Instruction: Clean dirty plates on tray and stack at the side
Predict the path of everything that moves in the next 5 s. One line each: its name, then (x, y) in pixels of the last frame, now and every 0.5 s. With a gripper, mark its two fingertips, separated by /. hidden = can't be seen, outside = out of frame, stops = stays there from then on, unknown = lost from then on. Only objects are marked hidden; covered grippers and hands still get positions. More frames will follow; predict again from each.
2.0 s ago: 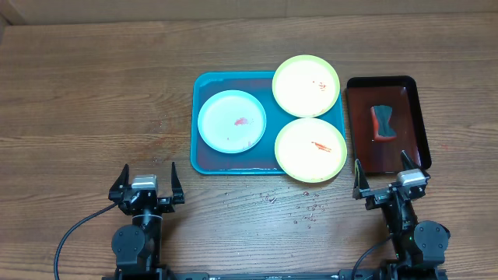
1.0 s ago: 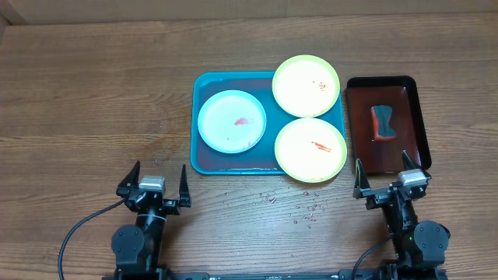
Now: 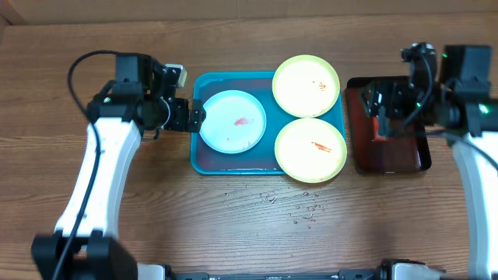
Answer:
red and dark green sponge: (383, 123) (383, 123) (383, 123) (383, 123) (383, 123) (383, 123) (383, 123) (383, 123) (383, 121) (368, 114) (306, 121)
robot's left gripper: (168, 111)/(204, 114) (190, 115)/(210, 112) (196, 126)/(212, 123) (195, 122)/(204, 120) (198, 125)/(204, 124) (204, 122)/(204, 122) stops
robot's right gripper: (358, 96)/(396, 94) (366, 101)/(393, 106) (372, 104)/(400, 110) (374, 106)/(399, 111) (374, 106)/(399, 112) (381, 106)/(402, 113) (395, 118)/(407, 124) (379, 118)/(390, 121) (381, 127)/(382, 127) (377, 98)/(377, 98) (273, 100)/(273, 100)

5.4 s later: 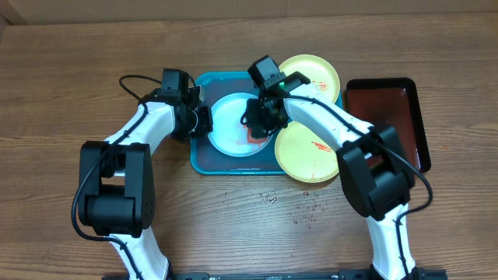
red and dark green sponge: (257, 128) (250, 128) (245, 135) (244, 138) (244, 120) (239, 128) (249, 132) (250, 122) (235, 120) (249, 122) (264, 125)
robot's right gripper: (256, 127)/(256, 127) (253, 124)/(253, 124) (233, 143)/(233, 143) (256, 136)/(256, 136) (250, 110)/(251, 110) (229, 127)/(229, 127) (251, 147)/(251, 147) (257, 113)/(257, 113) (232, 123)/(232, 123) (244, 127)/(244, 127) (271, 124)/(271, 124)

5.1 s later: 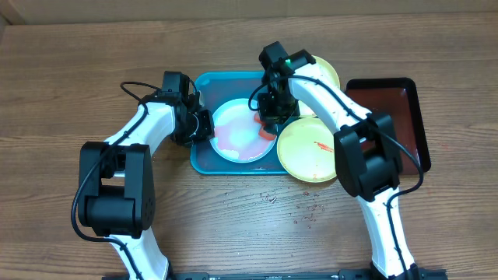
light blue plate: (243, 131) (242, 133) (241, 132) (241, 130) (233, 126) (205, 106) (206, 88) (211, 78) (214, 78) (242, 103) (185, 111)
red and dark green sponge: (267, 125) (242, 143) (241, 142) (242, 141) (275, 89) (358, 66) (367, 67) (373, 69) stops
robot's left gripper: (211, 136)/(211, 136) (208, 135)/(213, 133) (207, 128)/(212, 127) (210, 131)/(210, 131) (198, 125)/(198, 125) (173, 102)/(173, 102) (176, 86)/(176, 86) (191, 81)/(192, 81) (194, 82)/(194, 82) (221, 101)/(222, 101) (143, 109)/(143, 109)
robot's right gripper: (268, 126)/(268, 126) (236, 144)/(236, 144) (237, 142)/(237, 142) (239, 140)/(239, 140) (278, 82)/(279, 82) (359, 63)/(359, 63) (372, 63)/(372, 63) (374, 65)/(374, 65) (374, 66)/(374, 66) stops

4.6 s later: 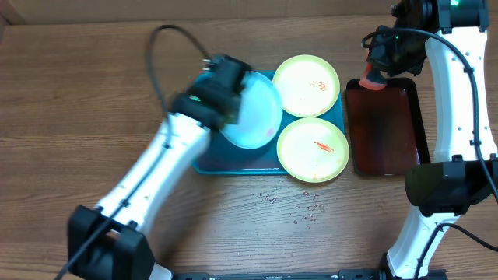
light blue plate: (249, 110) (169, 112) (140, 121) (132, 127) stops
yellow plate with red specks: (306, 86) (306, 86) (306, 86) (306, 86) (306, 86) (306, 86) (304, 85) (296, 84) (287, 85) (280, 86) (280, 86)
robot's left gripper: (213, 101)/(213, 101) (129, 121)/(129, 121) (111, 148)/(111, 148) (102, 153)/(108, 145) (114, 141)/(125, 131) (176, 65)/(197, 61) (258, 74)/(277, 76) (270, 86)/(288, 88) (263, 99)/(275, 100) (237, 92)/(255, 93) (238, 101)/(252, 98)

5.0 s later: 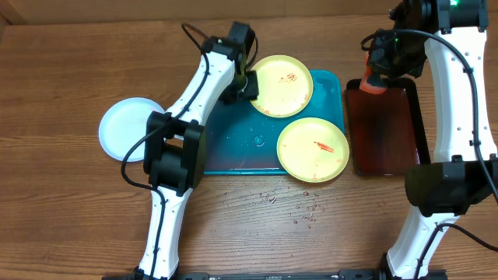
yellow plate with red specks: (280, 86) (263, 97) (240, 112) (251, 117) (254, 116) (248, 117) (245, 117) (248, 115) (251, 112) (250, 121) (255, 127)
red and dark green sponge: (373, 75) (363, 73) (345, 70) (275, 91) (273, 111) (258, 119) (251, 121) (259, 114) (267, 108) (242, 119) (252, 130)
robot's left gripper: (238, 101)/(252, 98) (249, 101)/(249, 101) (209, 117)/(209, 117) (221, 117)/(221, 117) (223, 117)/(223, 117) (217, 117)/(217, 117) (214, 117)/(214, 117) (218, 117)/(218, 117) (220, 118)/(221, 117) (218, 118)/(219, 118) (223, 119)/(223, 119)
robot's right gripper: (373, 72)/(373, 72) (373, 72)/(373, 72) (340, 68)/(340, 68) (272, 91)/(272, 91) (272, 113)/(272, 113) (263, 117)/(263, 117) (230, 135)/(230, 135) (266, 111)/(266, 111) (270, 105)/(270, 105) (234, 118)/(234, 118) (259, 133)/(259, 133)

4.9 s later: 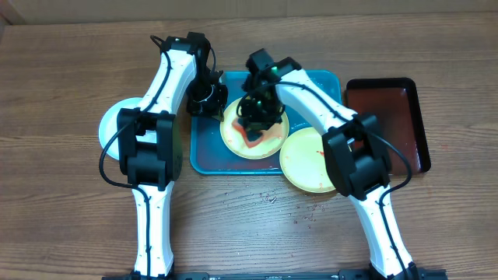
yellow plate with red specks: (254, 128) (256, 125) (258, 123) (258, 123) (255, 119) (253, 115) (251, 117) (247, 114) (238, 105) (228, 96) (226, 91)
red and dark green sponge: (249, 131) (264, 123) (274, 116) (255, 123) (261, 127) (262, 109) (248, 112) (250, 112) (278, 88) (305, 65) (334, 53)
robot's left gripper: (222, 119)/(222, 119) (223, 118)/(223, 118) (229, 120)/(229, 120) (228, 120)/(228, 120) (224, 120)/(224, 120) (221, 120)/(221, 120) (220, 120)/(220, 120) (220, 120)/(220, 120) (219, 121)/(219, 121) (197, 101)/(197, 101) (193, 85)/(193, 85)
robot's right gripper: (251, 133)/(251, 133) (280, 117)/(280, 117) (274, 114)/(274, 114) (246, 129)/(246, 129) (267, 129)/(267, 129) (262, 100)/(262, 100) (237, 117)/(237, 117) (256, 112)/(256, 112) (277, 115)/(277, 115) (292, 63)/(292, 63) (336, 55)/(336, 55)

